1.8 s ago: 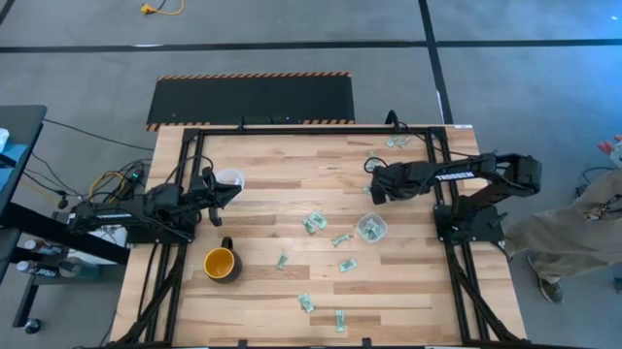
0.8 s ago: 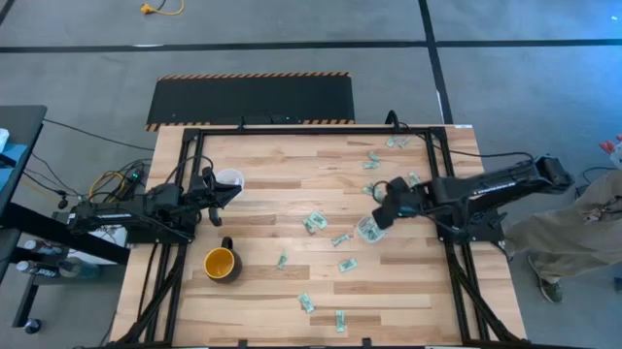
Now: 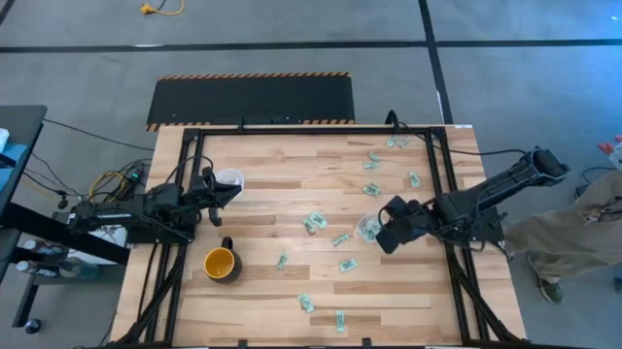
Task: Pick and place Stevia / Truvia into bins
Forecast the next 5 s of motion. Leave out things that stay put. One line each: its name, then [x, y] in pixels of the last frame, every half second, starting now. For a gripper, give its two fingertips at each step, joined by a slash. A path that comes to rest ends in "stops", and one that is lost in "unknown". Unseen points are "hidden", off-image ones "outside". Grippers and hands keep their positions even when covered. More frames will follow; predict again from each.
green sweetener packet: [372, 190] [372, 190] [372, 190] hidden hidden hidden hidden hidden hidden [372, 232] [372, 232]
robot's right gripper: [381, 229]/[383, 227] [379, 206]/[384, 203] [374, 196]/[382, 190] [370, 194]/[380, 187] [370, 193]/[374, 189] [375, 193]/[375, 193] [378, 193]/[378, 193] [382, 224]/[382, 224] [380, 230]/[384, 226] [403, 196]/[412, 192] [409, 178]/[419, 176]

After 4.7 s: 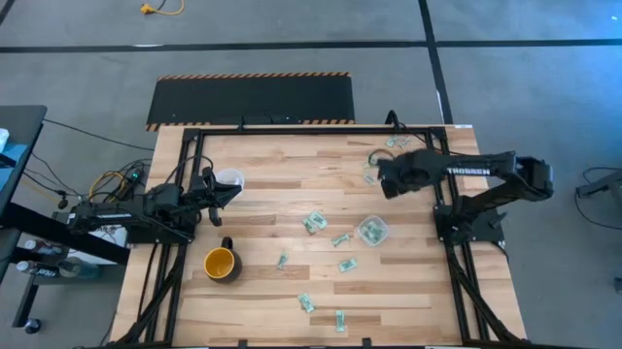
green sweetener packet: hidden [414, 179] [414, 179] [414, 179] hidden hidden hidden hidden hidden [374, 231] [374, 231]
robot's right gripper: [405, 186]/[414, 182] [406, 174]/[417, 171] [408, 183]/[418, 180] [410, 185]/[415, 184] [408, 185]/[409, 185] [391, 196]/[391, 196] [380, 219]/[380, 219] [378, 225]/[379, 223] [374, 216]/[377, 212] [377, 232]/[380, 228] [374, 220]/[377, 216]

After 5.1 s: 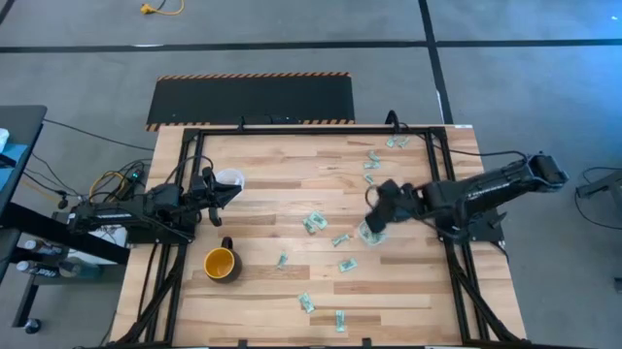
green sweetener packet: [369, 179] [369, 179] hidden hidden hidden hidden hidden hidden hidden [371, 230] [371, 230]
robot's right gripper: [373, 209]/[377, 205] [373, 187]/[377, 184] [370, 181]/[377, 177] [366, 184]/[373, 179] [366, 186]/[366, 186] [369, 185]/[369, 185] [377, 216]/[377, 216] [378, 230]/[378, 229] [376, 231]/[379, 228] [375, 223]/[378, 218] [377, 216]/[380, 211]

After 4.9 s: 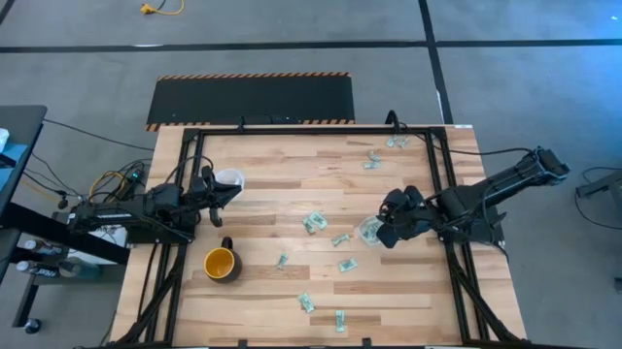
clear round plastic cup: [228, 183] [228, 183] [228, 183] [228, 183] [228, 183] [230, 184] [235, 187] [247, 201] [265, 233] [264, 240] [264, 247]
robot's left gripper: [241, 187]/[242, 189] [241, 187]/[242, 188] [229, 173]/[229, 175] [232, 169]/[233, 170] [236, 176]/[237, 177] [234, 181]/[235, 182] [250, 189]/[251, 190] [265, 215]/[266, 216] [265, 248]/[266, 249] [273, 253]/[273, 255] [292, 235]/[292, 237]

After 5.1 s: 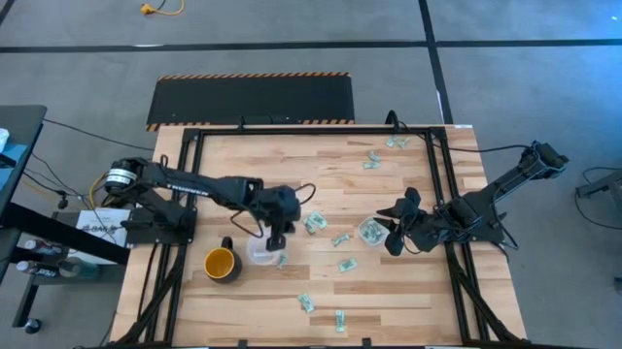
green sweetener packet: [309, 225] [309, 225] [309, 225] [309, 225] hidden hidden hidden hidden hidden [263, 254] [263, 254]
robot's left gripper: [295, 229]/[295, 231] [304, 222]/[301, 229] [310, 221]/[306, 233] [311, 220]/[308, 230] [310, 224]/[310, 225] [307, 222]/[307, 222] [266, 234]/[266, 234] [261, 246]/[261, 246] [263, 242]/[264, 249] [310, 209]/[309, 218] [317, 209]/[315, 217]

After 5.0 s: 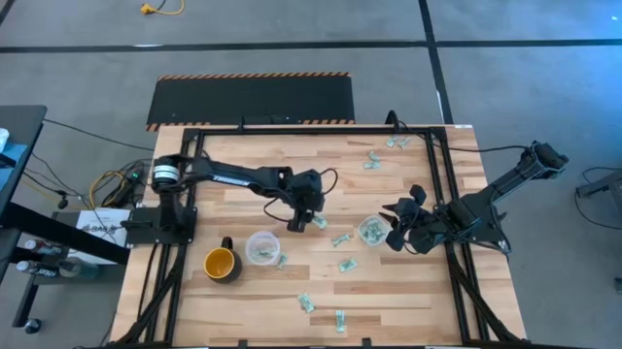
green sweetener packet: [318, 220] [318, 220] [318, 220] hidden hidden hidden hidden hidden hidden [264, 251] [264, 251]
robot's left gripper: [317, 209]/[315, 217] [317, 215]/[314, 226] [318, 215]/[316, 221] [314, 216]/[314, 216] [273, 228]/[273, 229] [263, 242]/[263, 242] [263, 246]/[263, 250] [265, 242]/[265, 250] [274, 240]/[273, 247] [324, 225]/[324, 231] [334, 228]/[334, 234]

